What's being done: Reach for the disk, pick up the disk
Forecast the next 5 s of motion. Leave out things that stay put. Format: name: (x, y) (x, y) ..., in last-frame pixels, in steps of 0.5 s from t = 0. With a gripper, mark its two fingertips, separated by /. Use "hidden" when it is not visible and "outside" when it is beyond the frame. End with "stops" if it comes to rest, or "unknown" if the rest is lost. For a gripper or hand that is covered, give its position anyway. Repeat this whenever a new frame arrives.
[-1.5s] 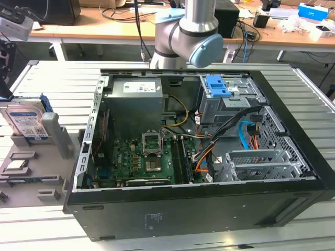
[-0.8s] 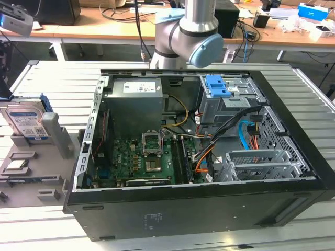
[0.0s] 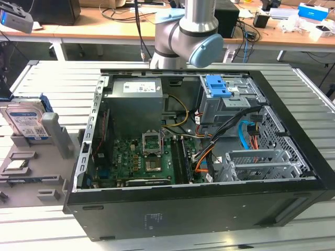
gripper: (5, 98)/(5, 98) (5, 98)/(5, 98) (5, 98)/(5, 98) (6, 96)/(3, 101) (9, 91)/outside (10, 89)/(1, 103) (11, 91)/(3, 105) (13, 95)/(5, 108) (16, 98)/(8, 112) (18, 101)/(11, 114) (20, 105)/(13, 118)

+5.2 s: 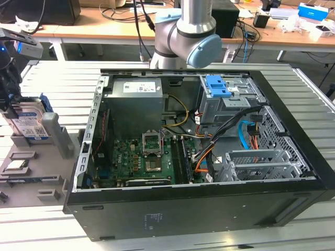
hard disk in blue caddy: (29, 121) (30, 120) (30, 120) (30, 120) (30, 120) (30, 120) (30, 120) (29, 117) (27, 113) (26, 110) (25, 107)
gripper: (21, 106)/(14, 119) (21, 106)/(14, 119) (20, 109)/(16, 118) (20, 109)/(16, 117) (20, 109)/(16, 117) (20, 109)/(16, 117) (20, 109)/(16, 117) (18, 107)/(14, 115) (16, 103)/(12, 111) (14, 99)/(9, 108) (12, 96)/(7, 104)

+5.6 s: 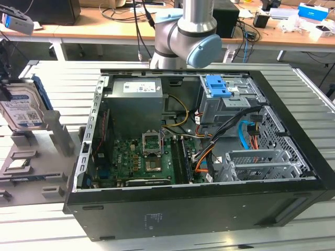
hard disk in blue caddy: (24, 104) (23, 101) (22, 98) (22, 95) (21, 93) (21, 91) (20, 89) (20, 86) (20, 84) (20, 82) (19, 80)
gripper: (10, 93)/(5, 101) (8, 90)/(3, 98) (6, 86)/(1, 94) (5, 83)/outside (4, 81)/outside (2, 79)/outside (1, 76)/outside outside outside outside outside

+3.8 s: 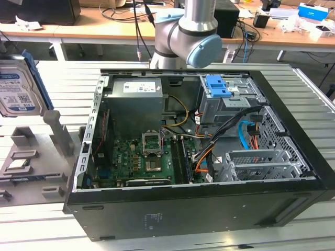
hard disk in blue caddy: (20, 85) (20, 83) (19, 81) (19, 79) (19, 77) (19, 75) (18, 73) (18, 71) (18, 68) (17, 65) (17, 63)

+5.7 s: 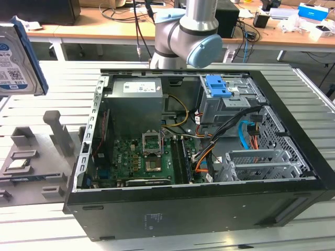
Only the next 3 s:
hard disk in blue caddy: (16, 59) (16, 56) (15, 51) (14, 44) (13, 38) stops

